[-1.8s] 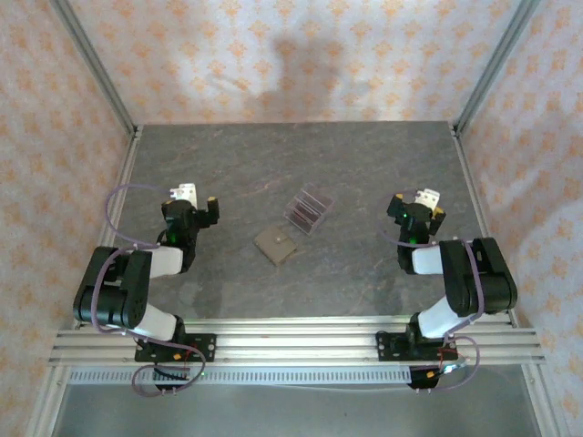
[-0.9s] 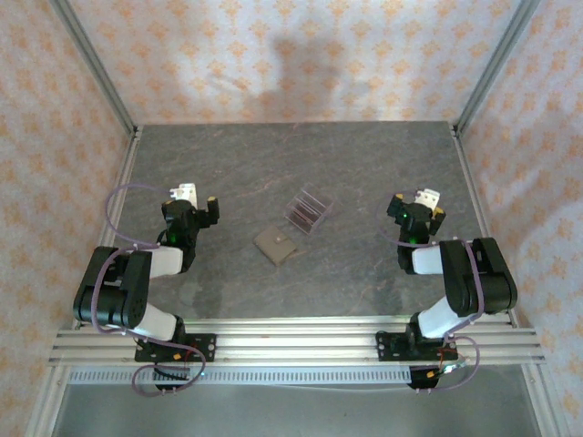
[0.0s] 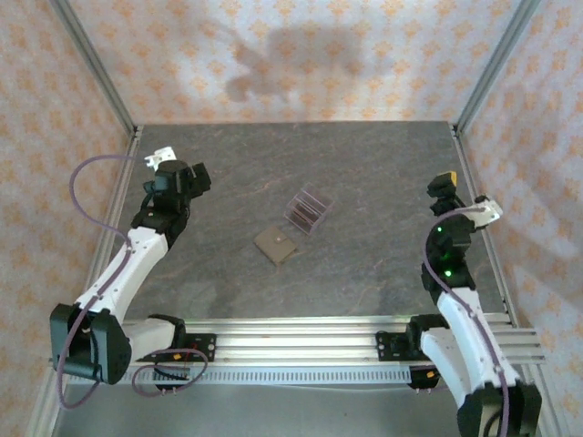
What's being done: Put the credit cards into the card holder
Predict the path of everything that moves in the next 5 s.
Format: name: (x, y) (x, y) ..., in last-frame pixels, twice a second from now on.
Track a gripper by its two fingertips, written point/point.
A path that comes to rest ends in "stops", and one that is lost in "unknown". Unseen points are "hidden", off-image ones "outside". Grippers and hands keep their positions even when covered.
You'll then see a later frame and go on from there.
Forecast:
robot's left gripper: (161, 180)/(195, 168) (230, 227)/(242, 219) (246, 245)/(255, 238) (247, 246)/(255, 239) (248, 248)/(256, 241) (247, 249)/(257, 243) (248, 246)/(257, 241) (253, 242)/(258, 240) stops
robot's right gripper: (453, 175)/(475, 202) (348, 192)/(368, 197) (287, 234)/(295, 233) (287, 230)/(287, 230) (294, 234)/(294, 234) (293, 251)/(293, 251) (287, 245)/(297, 244) (273, 244)/(281, 243) (268, 250)/(279, 247) (277, 246)/(277, 246) (286, 249)/(286, 249)

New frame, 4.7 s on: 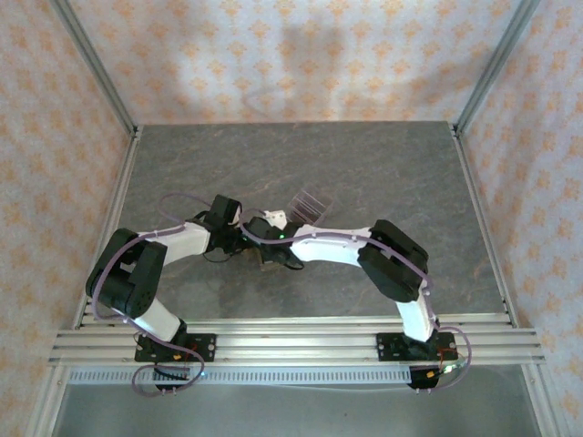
beige card holder wallet: (271, 252) (275, 255) (278, 258) (278, 261) (278, 262) (278, 263) (277, 263) (277, 264) (276, 267) (284, 268) (298, 267)
robot's left gripper: (252, 243)/(257, 241) (256, 245)/(261, 243) (262, 249)/(266, 248) (262, 252)/(267, 250) (261, 252)/(266, 251) (261, 253)/(266, 251) (261, 253)/(266, 252) (261, 253)/(266, 252) (262, 254)/(268, 252) (259, 259)/(274, 255) (244, 262)/(261, 257)
robot's right gripper: (278, 246)/(278, 246) (298, 253)/(298, 253) (310, 245)/(322, 246) (276, 249)/(276, 249) (289, 251)/(296, 252) (284, 251)/(295, 253) (282, 252)/(288, 253) (286, 252)/(286, 252) (280, 248)/(280, 248) (288, 249)/(288, 249) (302, 248)/(302, 248)

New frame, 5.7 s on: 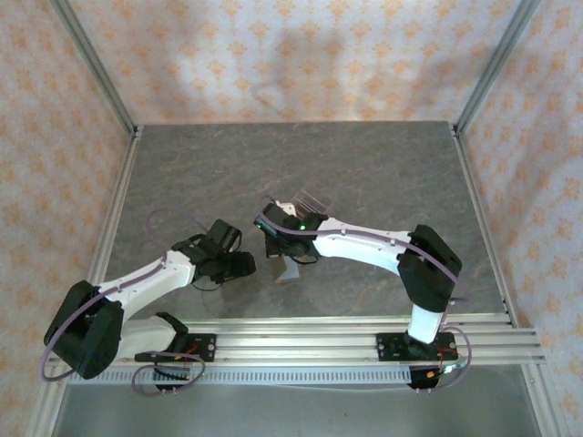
beige card holder wallet: (285, 264) (279, 264) (275, 264) (271, 266) (270, 266) (271, 264) (282, 265) (291, 266) stops
robot's left gripper: (234, 273)/(251, 268) (242, 272)/(251, 270) (242, 273)/(250, 271) (221, 276)/(232, 272) (238, 269)/(240, 268) (249, 266)/(250, 266) (247, 266)/(247, 266) (250, 262)/(250, 262) (268, 268)/(268, 268) (274, 263)/(274, 263) (274, 264)/(274, 264)
robot's right gripper: (279, 243)/(279, 243) (269, 245)/(270, 245) (250, 249)/(260, 250) (246, 254)/(261, 256) (244, 252)/(262, 256) (244, 247)/(261, 253) (259, 250)/(279, 254) (263, 253)/(282, 256) (262, 249)/(280, 255) stops

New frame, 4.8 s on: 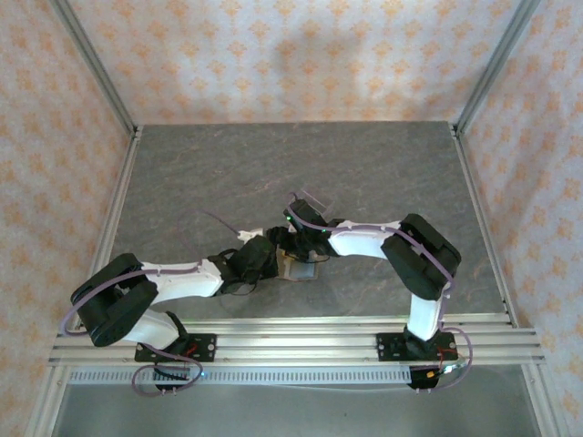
robot's left gripper: (274, 263)/(274, 263) (272, 270)/(272, 270) (272, 269)/(272, 269) (272, 269)/(272, 269) (272, 269)/(272, 269) (272, 269)/(272, 269) (272, 269)/(272, 269) (272, 269)/(272, 269) (272, 269)/(272, 269) (273, 271)/(273, 271) (272, 275)/(272, 275)
robot's right gripper: (264, 246)/(283, 253) (263, 247)/(282, 253) (267, 245)/(288, 250) (281, 241)/(294, 242) (301, 251)/(311, 251) (303, 258)/(317, 256) (305, 258)/(316, 257) (305, 257)/(309, 257) (291, 254)/(302, 253) (274, 251)/(293, 252) (267, 250)/(288, 251)

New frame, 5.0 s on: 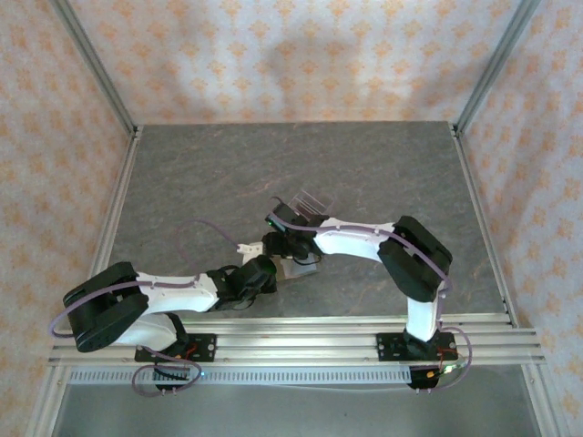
robot's left gripper: (272, 275)/(272, 275) (272, 275)/(272, 275) (272, 274)/(272, 274) (272, 275)/(272, 275) (272, 275)/(272, 274) (265, 276)/(270, 275) (252, 277)/(262, 276) (233, 279)/(246, 277) (239, 277)/(254, 275) (248, 264)/(263, 262) (252, 263)/(266, 262)
robot's right gripper: (267, 250)/(288, 251) (269, 251)/(292, 256) (275, 252)/(298, 257) (280, 260)/(303, 266) (278, 256)/(301, 262) (266, 253)/(290, 258) (257, 245)/(280, 252) (252, 249)/(275, 256) (251, 247)/(277, 253) (287, 209)/(313, 212) (311, 200)/(321, 199)

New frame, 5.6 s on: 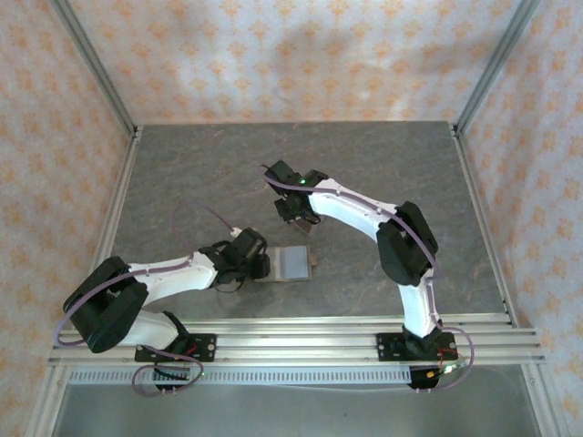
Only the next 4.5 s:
red credit card: (301, 219) (301, 219) (300, 219) (297, 219) (294, 220) (290, 233) (285, 247) (284, 248) (285, 251) (287, 254)
robot's right gripper: (291, 212)/(298, 209) (297, 216)/(302, 213) (299, 215)/(301, 213) (301, 211)/(301, 211) (295, 202)/(295, 202) (298, 241)/(298, 241) (289, 244)/(289, 244) (290, 246)/(290, 246) (293, 249)/(293, 249) (293, 253)/(293, 253)

